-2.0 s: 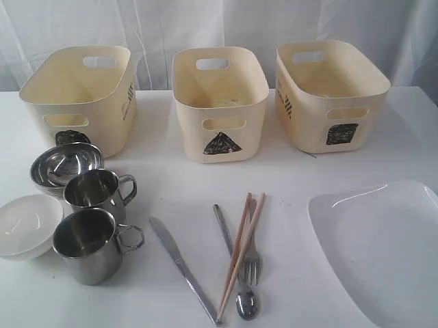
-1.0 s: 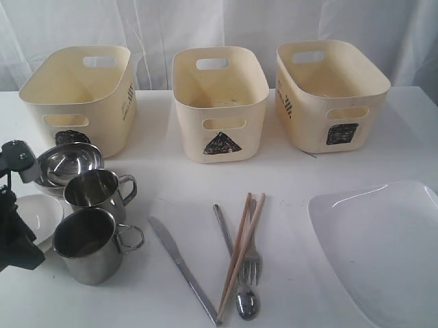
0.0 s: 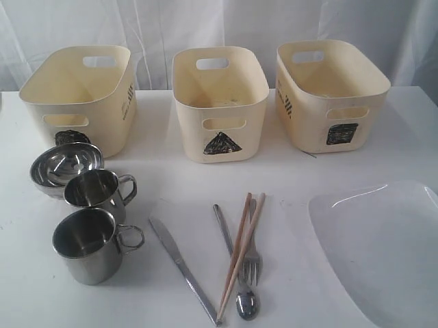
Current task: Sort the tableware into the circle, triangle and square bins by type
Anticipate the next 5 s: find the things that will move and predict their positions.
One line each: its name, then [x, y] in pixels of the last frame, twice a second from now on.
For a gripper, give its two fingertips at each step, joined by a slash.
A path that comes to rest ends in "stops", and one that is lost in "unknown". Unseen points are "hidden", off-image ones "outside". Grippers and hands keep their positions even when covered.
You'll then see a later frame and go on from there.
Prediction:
white bowl: hidden hidden hidden [92, 108] [89, 118] stops
robot's left gripper: outside outside [80, 40]/[85, 41] [108, 58]/[128, 52] [91, 27]/[93, 26] outside outside outside/[7, 153] outside/[29, 169] outside/[31, 144] [30, 180]/[61, 168]

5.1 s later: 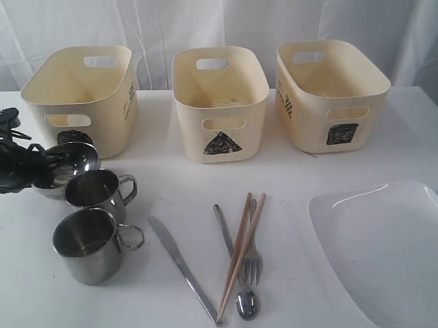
steel bowl: [65, 170] [16, 156] hidden hidden hidden [88, 96] stops
steel mug: [98, 199] [98, 199] [98, 199] [98, 199] [98, 199] [98, 199] [95, 189] [91, 174] [67, 95] [62, 50] [69, 105]
robot's left gripper: [34, 181]/[58, 171] outside outside [26, 21]/[36, 19] [33, 45]/[62, 43] [72, 155]/[86, 156] [63, 164]/[99, 166] [81, 174]/[88, 175] outside [40, 3]/[48, 4] [63, 53]/[93, 55]

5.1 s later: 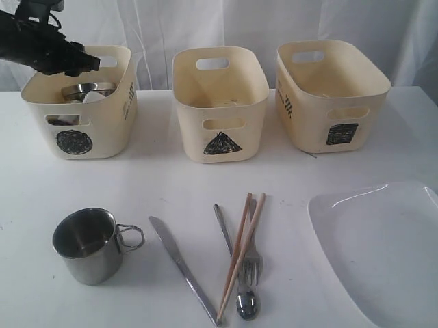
steel mug: [92, 246] [92, 246] [92, 248] [51, 184] hidden hidden hidden [83, 91] stops
robot's left gripper: [69, 55]/[98, 56] [62, 92]/[91, 93] [86, 210]/[101, 220] [76, 209]/[80, 213] outside [54, 19]/[62, 21] [57, 32]/[91, 39] outside outside outside outside

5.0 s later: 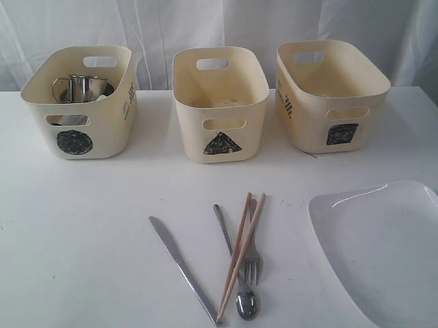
wooden chopstick: [242, 256] [242, 256] [242, 256] [242, 256] [242, 256] [242, 256] [242, 256] [242, 256] [242, 256] [247, 255] [254, 255]
steel spoon: [235, 263] [235, 263] [235, 263] [235, 263] [235, 263] [235, 263] [235, 263] [235, 263] [235, 263] [243, 264] [255, 266]
robot's right gripper: outside outside outside outside outside outside [425, 141]/[426, 141] [263, 214]/[263, 214] [232, 217]/[254, 217] [237, 239]/[259, 239] [245, 237]/[250, 238]

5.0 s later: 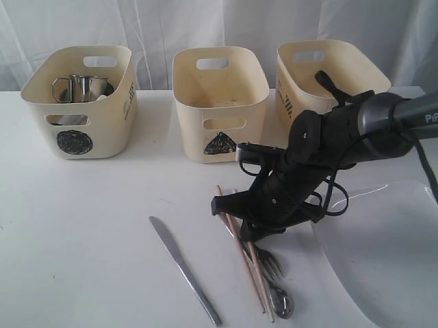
wooden chopstick: [254, 255] [253, 255] [239, 235] [222, 75] hidden hidden [211, 119] stops
wooden chopstick: [241, 249] [201, 264] stops
robot's right gripper: [245, 237]/[250, 238] [241, 235]/[247, 235] [218, 209]/[224, 209] [203, 27]/[208, 27] [224, 30]/[233, 29] [212, 27]/[235, 25] [229, 121]/[240, 114] [269, 293]/[285, 286] [255, 280]/[285, 266] [269, 299]/[299, 281] [264, 299]/[286, 286]

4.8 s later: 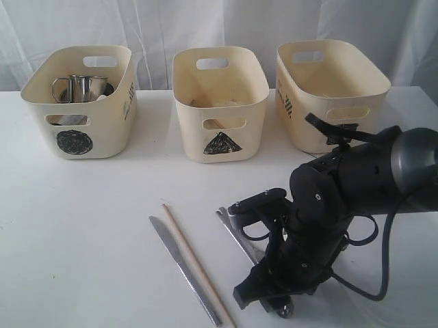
steel spoon: [255, 266] [255, 266] [248, 269] [237, 260] [230, 244] [222, 228] [221, 220] [208, 234] [198, 245] [201, 242] [207, 236]
robot's right gripper: [264, 307]/[294, 289] [262, 298]/[281, 288] [255, 299]/[272, 289] [243, 284]/[260, 274] [234, 269]/[249, 260] [224, 247]/[240, 239] [226, 250]/[240, 242] [229, 218]/[229, 218] [187, 234]/[210, 222] [199, 247]/[206, 242] [205, 236]/[207, 234]

